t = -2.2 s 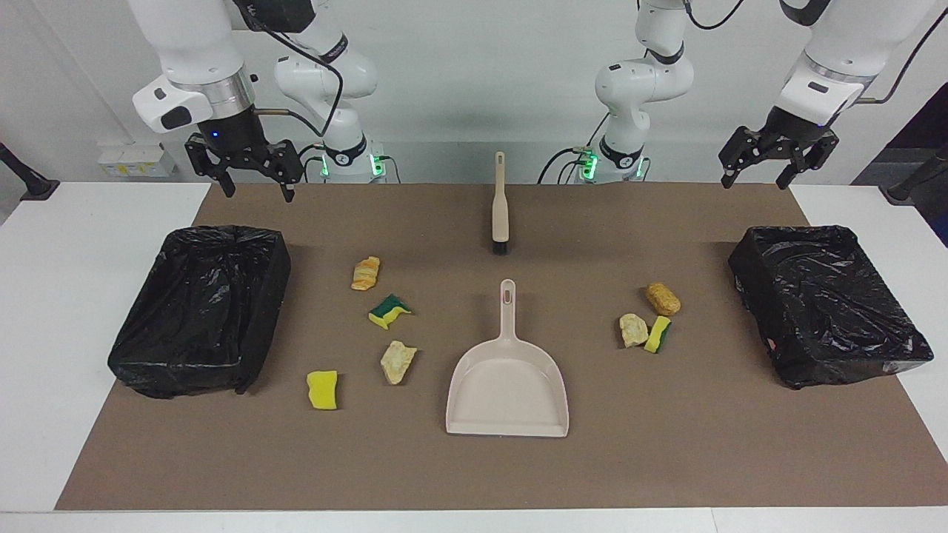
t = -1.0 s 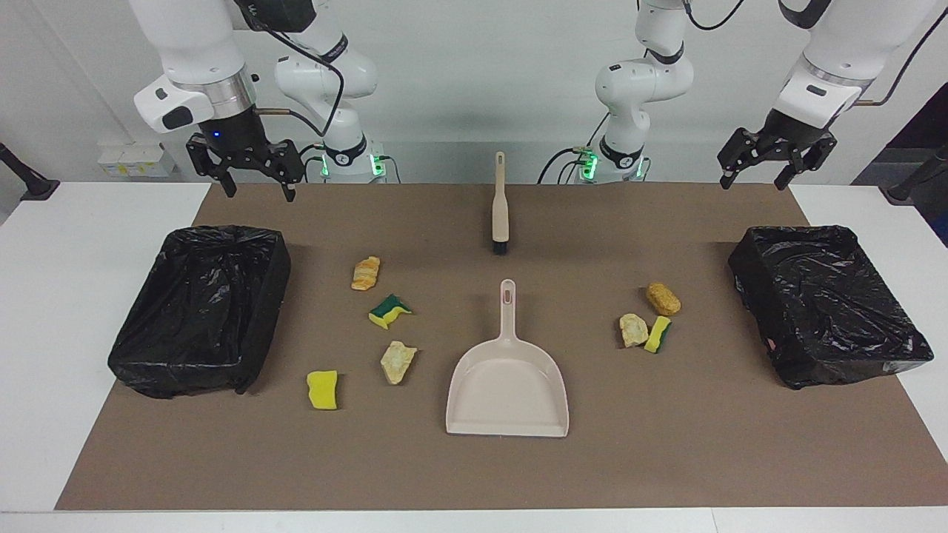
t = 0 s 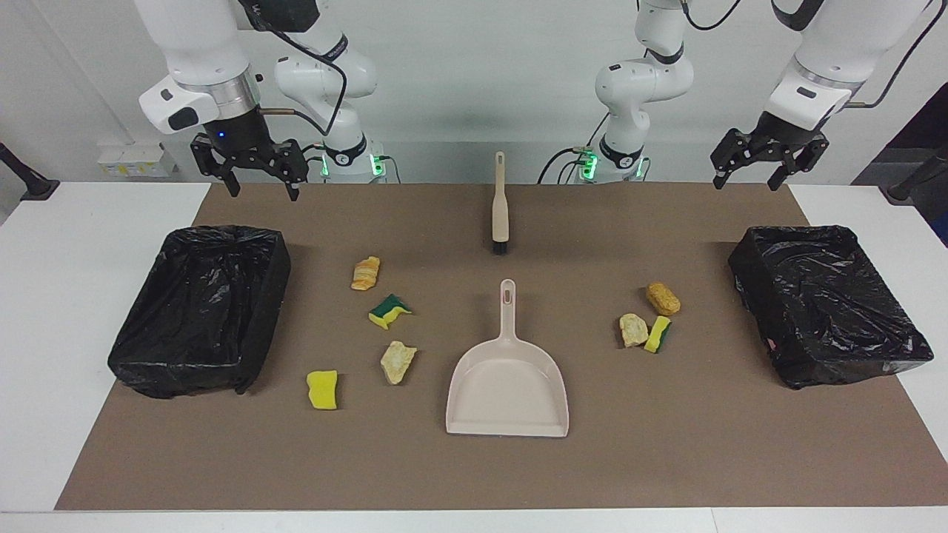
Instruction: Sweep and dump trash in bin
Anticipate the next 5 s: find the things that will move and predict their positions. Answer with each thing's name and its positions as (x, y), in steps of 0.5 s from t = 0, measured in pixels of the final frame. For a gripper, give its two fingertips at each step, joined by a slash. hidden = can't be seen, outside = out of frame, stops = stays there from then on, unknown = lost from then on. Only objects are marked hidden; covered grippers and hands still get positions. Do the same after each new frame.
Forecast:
beige dustpan: (507, 379) (507, 379) (507, 379) (507, 379) (507, 379) (509, 380) (514, 376) (512, 369) (503, 357) (496, 339) (495, 333)
robot's left gripper: (720, 185)/(770, 186) (647, 177)/(693, 181) (568, 154)/(607, 160) (511, 160)/(546, 165) (483, 175)/(516, 178) (482, 175)/(510, 178) (493, 180)/(499, 181) (498, 181)/(502, 182) (491, 181)/(510, 182) (497, 182)/(506, 183) (505, 190)/(515, 190)
robot's right gripper: (238, 194)/(293, 198) (303, 220)/(356, 224) (409, 287)/(457, 294) (469, 325)/(513, 332) (493, 328)/(532, 330) (505, 331)/(519, 332) (504, 327)/(518, 327) (485, 320)/(498, 314) (468, 318)/(478, 309) (453, 316)/(458, 304) (456, 321)/(457, 308)

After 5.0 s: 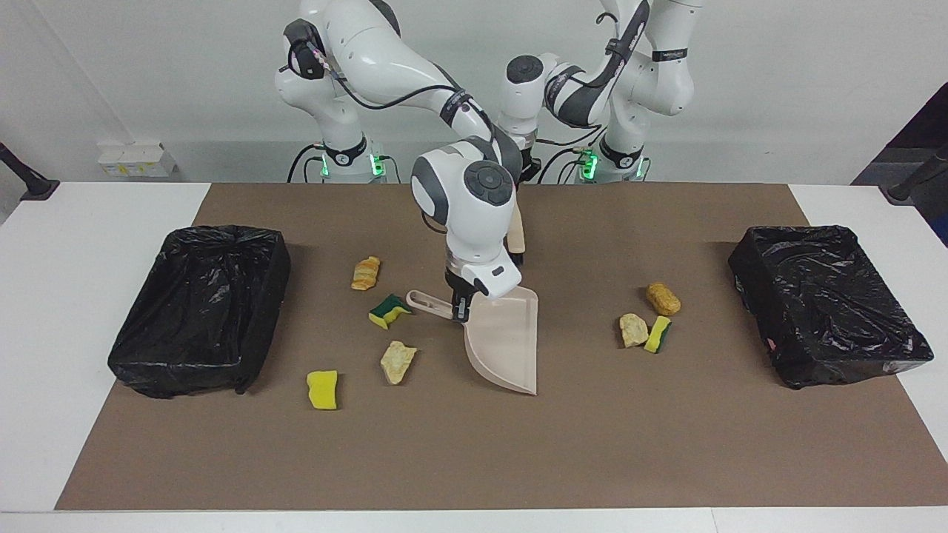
beige dustpan: (495, 333) (500, 330) (507, 327) (508, 326) (507, 325) (507, 321) (509, 317) (511, 316) (513, 315) (513, 312) (509, 306)
beige hand brush with black bristles: (514, 218) (573, 224) (675, 257) (742, 308) (704, 315) (653, 301) (600, 293) (571, 283) (616, 263) (643, 246) (619, 248)
brown oval bread roll: (662, 298) (662, 298) (662, 298) (662, 298) (657, 296) (629, 288) (611, 284) (609, 284) stops
bread piece with striped crust: (633, 329) (633, 329) (633, 329) (633, 329) (633, 329) (618, 328) (552, 323) (498, 318) (499, 316) (497, 312) (494, 305)
yellow sponge piece with green backing: (658, 335) (658, 335) (658, 335) (658, 335) (657, 334) (639, 329) (573, 321) (520, 315) (521, 314) (519, 310) (516, 305)
robot's left gripper: (504, 189)/(513, 190) (558, 178)/(569, 177) (650, 206)/(662, 205) (728, 269)/(741, 269) (688, 273)/(699, 274) (639, 259)/(650, 260) (582, 257)/(592, 258) (554, 242)/(564, 244) (599, 215)/(609, 215) (621, 205)/(629, 201) (592, 213)/(601, 210)

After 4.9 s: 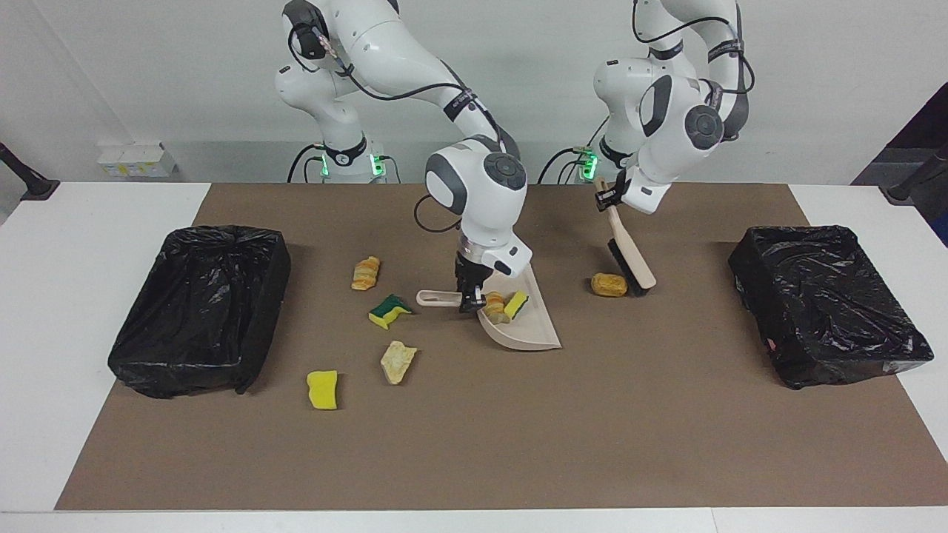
beige dustpan: (510, 306) (507, 305) (505, 306) (505, 309) (499, 314) (468, 314) (368, 302) (261, 286) (189, 268) (162, 262) (152, 266)
beige hand brush with black bristles: (627, 246) (591, 256) (539, 246) (538, 244) (566, 230) (569, 226) (539, 219) (527, 221) stops
brown oval bread roll: (609, 284) (575, 287) (508, 281) (505, 284) (502, 288) (477, 288) (393, 276) (291, 261) (222, 245) (205, 243) (224, 255)
bread piece with striped crust: (495, 305) (492, 305) (492, 306) (492, 310) (486, 315) (455, 315) (359, 301) (251, 283) (180, 265) (171, 263) (202, 272)
yellow sponge piece with green backing: (517, 305) (513, 304) (512, 305) (519, 314) (516, 322) (486, 324) (389, 314) (275, 299) (200, 281) (188, 281) (207, 298)
robot's left gripper: (600, 210)/(609, 207) (570, 219)/(580, 218) (522, 207)/(531, 207) (518, 204)/(527, 204) (559, 183)/(569, 182) (561, 182)/(571, 181) (523, 178)/(533, 178) (514, 188)/(524, 188) (514, 191)/(523, 191) (513, 196)/(523, 196) (513, 202)/(535, 200)
robot's right gripper: (463, 312)/(460, 300) (460, 311)/(456, 299) (459, 311)/(456, 299) (458, 313)/(455, 301) (454, 318)/(452, 306) (424, 315)/(424, 303) (315, 295)/(320, 282) (184, 277)/(194, 265) (118, 249)/(128, 237) (92, 241)/(101, 229) (83, 243)/(91, 230)

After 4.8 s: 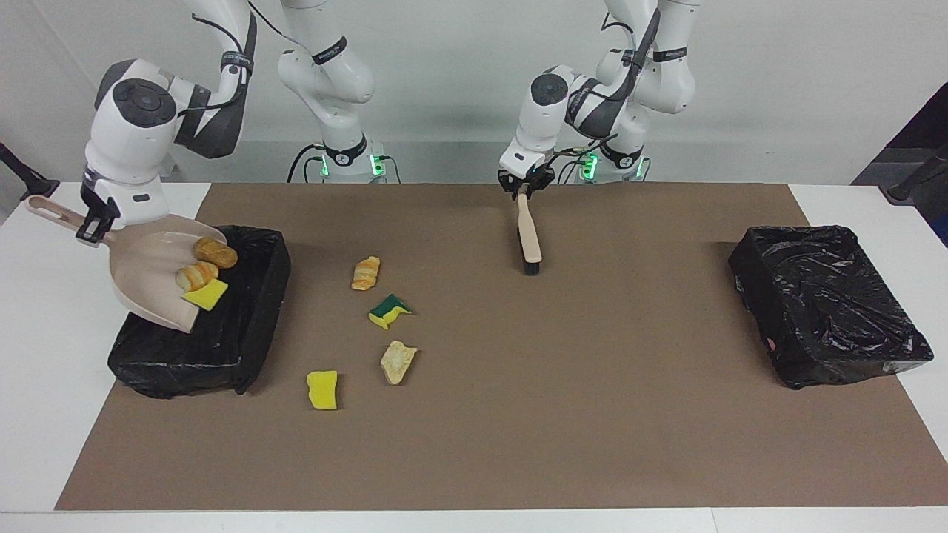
beige dustpan: (159, 266) (141, 265) (145, 268) (206, 286) (304, 314) (396, 338) (484, 357) (541, 353) (558, 348) stops
brown oval bread roll: (215, 252) (241, 260) (256, 265) stops
bread piece with striped crust: (195, 275) (215, 267) (227, 262) stops
robot's left gripper: (513, 199)/(525, 198) (532, 210)/(567, 207) (595, 216)/(635, 215) (676, 197)/(721, 199) (689, 211)/(738, 213) stops
robot's right gripper: (89, 244)/(97, 231) (77, 241)/(83, 227) (66, 231)/(72, 217) (153, 262)/(160, 249) (251, 265)/(264, 256) (357, 290)/(373, 285) (467, 306)/(482, 306) (531, 302)/(545, 301) (542, 301)/(557, 301) (540, 301)/(556, 300) (534, 300)/(561, 299)

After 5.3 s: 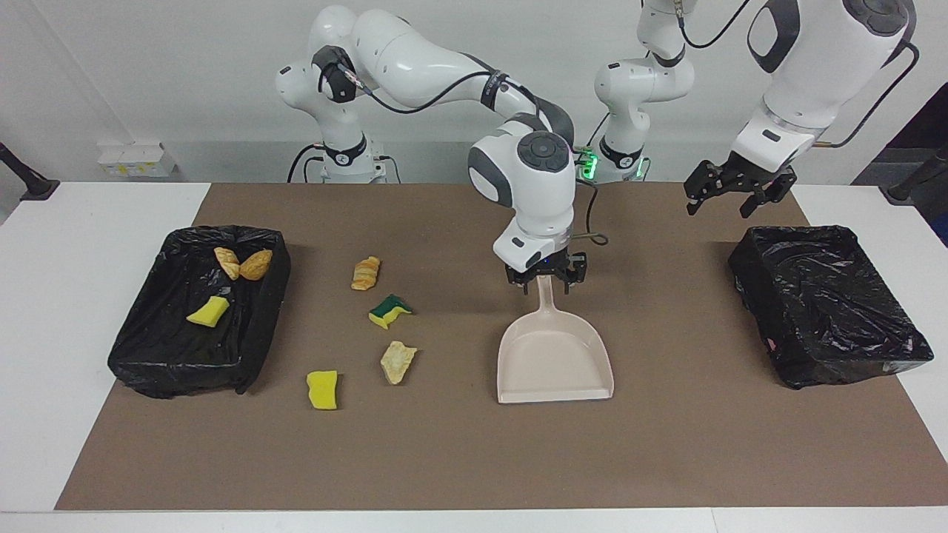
robot's left gripper: (693, 211)/(743, 213) (699, 211)/(749, 212) (705, 208)/(756, 210) (710, 199)/(762, 200) (710, 206)/(763, 208) (641, 248)/(692, 253) (551, 279)/(596, 281) (534, 284)/(574, 286) (527, 280)/(564, 282) (538, 282)/(551, 283) (559, 288)/(573, 292)
robot's right gripper: (528, 292)/(564, 291) (506, 248)/(552, 247) (493, 220)/(536, 218) (495, 192)/(533, 190) (491, 195)/(525, 195) (502, 192)/(536, 191) (508, 195)/(534, 194) (516, 199)/(533, 198) stops

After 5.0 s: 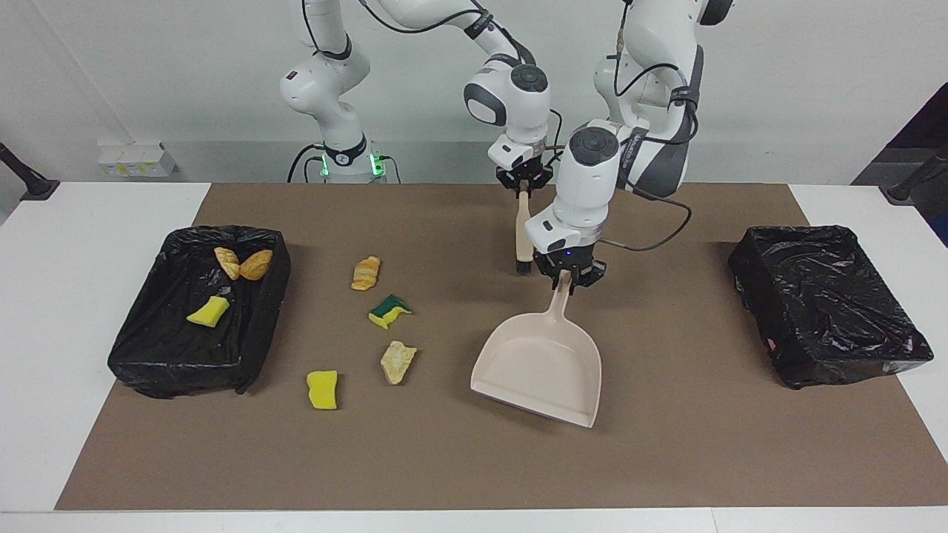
beige dustpan: (541, 360) (598, 334) (660, 303) (591, 284) (553, 285) (534, 289) (531, 290) (531, 291) (533, 289) (535, 289) (541, 284)
beige hand brush with black bristles: (524, 227) (477, 226) (427, 228) (392, 231) (359, 242) (376, 273) (425, 285) (450, 293) (378, 329) (297, 371) (290, 386)
striped orange croissant piece: (366, 272) (366, 272) (366, 272) (366, 272) (367, 274) (380, 294) (432, 313) (477, 322) stops
green and yellow sponge piece: (390, 311) (390, 311) (390, 311) (390, 311) (390, 311) (393, 314) (423, 342) (442, 364) (440, 373) stops
robot's left gripper: (556, 288)/(571, 292) (675, 266)/(691, 274) (744, 256)/(755, 267) (646, 247)/(652, 259) (610, 250)/(617, 260) (589, 253)/(596, 263) (586, 253)/(593, 263) (584, 256)/(591, 265) (589, 255)/(596, 264) (589, 255)/(597, 265) (595, 247)/(602, 256)
robot's right gripper: (518, 197)/(528, 197) (478, 189)/(488, 191) (440, 188)/(450, 192) (416, 194)/(425, 199) (385, 206)/(394, 212) (400, 235)/(409, 241) (455, 255)/(465, 259) (461, 250)/(472, 251) (378, 282)/(390, 283) (289, 324)/(303, 324) (293, 333)/(306, 333)

